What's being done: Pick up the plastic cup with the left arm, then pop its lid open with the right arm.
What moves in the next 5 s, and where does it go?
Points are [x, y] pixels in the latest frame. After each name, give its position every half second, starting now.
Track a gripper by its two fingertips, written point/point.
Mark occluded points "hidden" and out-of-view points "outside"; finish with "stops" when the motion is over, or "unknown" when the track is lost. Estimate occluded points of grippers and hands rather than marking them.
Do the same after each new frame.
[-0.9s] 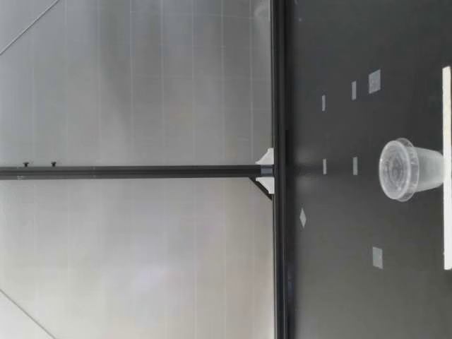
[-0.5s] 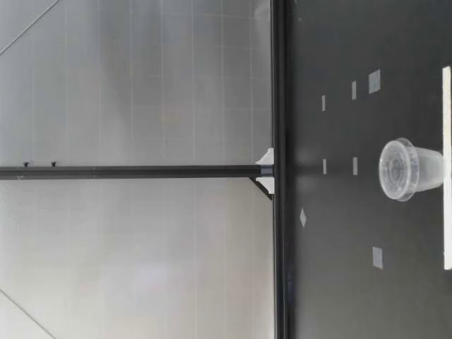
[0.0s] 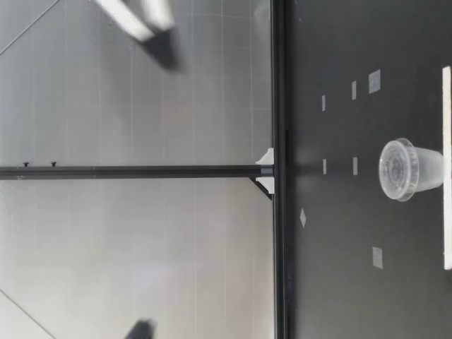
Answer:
clear plastic cup: [415, 169] [415, 169] [415, 169] [415, 169] [415, 169] [414, 169] [410, 169] [412, 164] [411, 161] [358, 171] [150, 208]
clear plastic lid: [398, 169] [398, 169] [398, 169] [398, 169] [398, 169] [397, 169] [396, 166] [408, 151] [408, 147] [354, 160] [138, 204]
robot's left gripper: outside [241, 283]/[250, 293] [326, 236]/[355, 241] [364, 230]/[401, 233] [379, 215]/[421, 215] [393, 200]/[437, 196] [402, 191]/[448, 186] [401, 189]/[446, 183] [401, 181]/[441, 176] [401, 187]/[421, 185] [158, 219]/[163, 219]
robot's right gripper: [163, 60]/[163, 60] [275, 135]/[275, 135] [334, 139]/[334, 139] [368, 147]/[367, 147] [371, 147]/[371, 147] [374, 142]/[374, 142] [387, 136]/[387, 136] [397, 132]/[396, 132] [403, 131]/[403, 131] [358, 112]/[358, 112] [156, 56]/[254, 59]

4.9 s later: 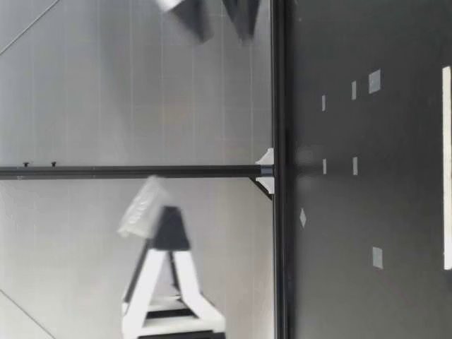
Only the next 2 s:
clear plastic cup: [150, 210] [146, 200] [148, 201] [149, 203] [150, 204]
clear plastic lid: [139, 206] [135, 196] hidden hidden hidden
robot's left gripper: [172, 216]/[176, 217] [161, 208]/[165, 208] [162, 207]/[166, 207] [166, 206]/[166, 206] [168, 206]/[167, 206]
robot's right gripper: [187, 30]/[250, 27] [122, 146]/[217, 155] [16, 134]/[130, 165] outside/[48, 98] [123, 58]/[124, 89]

